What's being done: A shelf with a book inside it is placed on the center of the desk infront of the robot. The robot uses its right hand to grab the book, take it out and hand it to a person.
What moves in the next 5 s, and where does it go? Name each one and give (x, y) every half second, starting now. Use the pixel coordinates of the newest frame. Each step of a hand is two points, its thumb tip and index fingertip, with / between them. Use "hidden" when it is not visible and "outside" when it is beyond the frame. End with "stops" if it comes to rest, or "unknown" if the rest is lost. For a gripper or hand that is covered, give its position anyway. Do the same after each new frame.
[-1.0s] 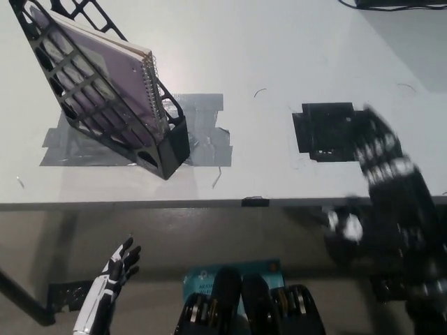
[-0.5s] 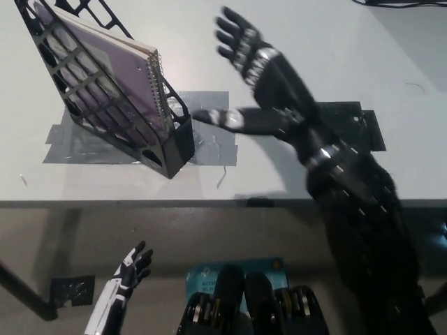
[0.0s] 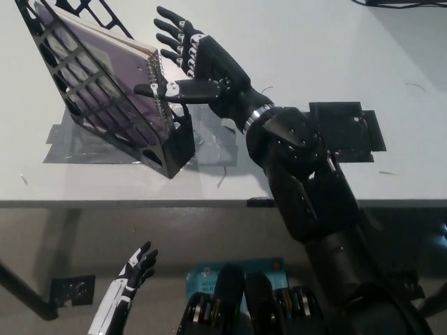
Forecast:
purple spiral notebook: (108, 84) (108, 84) (108, 84) (108, 84) (107, 84) (105, 84) (105, 85) (107, 85) (121, 70) (143, 43) (197, 12)
left robot hand: (155, 260)/(149, 242) (158, 249)/(154, 231) (160, 247)/(156, 229) (161, 244)/(157, 226) (160, 239)/(156, 221) (159, 238)/(156, 220) (159, 236)/(156, 218) (159, 234)/(155, 216) stops
right robot hand: (134, 89)/(158, 8) (119, 76)/(147, 0) (115, 82)/(142, 4) (110, 101)/(135, 30) (105, 114)/(129, 51) (101, 117)/(125, 56) (102, 123)/(122, 64) (107, 124)/(121, 76) (118, 86)/(137, 61) (150, 41)/(171, 27) (225, 12)/(238, 8)

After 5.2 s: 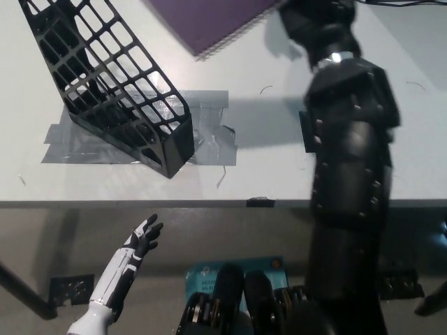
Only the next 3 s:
purple spiral notebook: (218, 0) (323, 17) (288, 73) (266, 94) (278, 38) hidden hidden
left robot hand: (159, 233)/(156, 215) (155, 243)/(153, 225) (152, 251)/(153, 226) (152, 252)/(155, 225) (153, 251)/(155, 224) (151, 249)/(155, 224) (152, 246)/(153, 225)
right robot hand: (255, 0)/(265, 0) (361, 1)/(363, 10) (312, 67)/(321, 67) (286, 92)/(298, 85) (299, 78)/(313, 73) (349, 87)/(371, 68) (355, 193)/(389, 139)

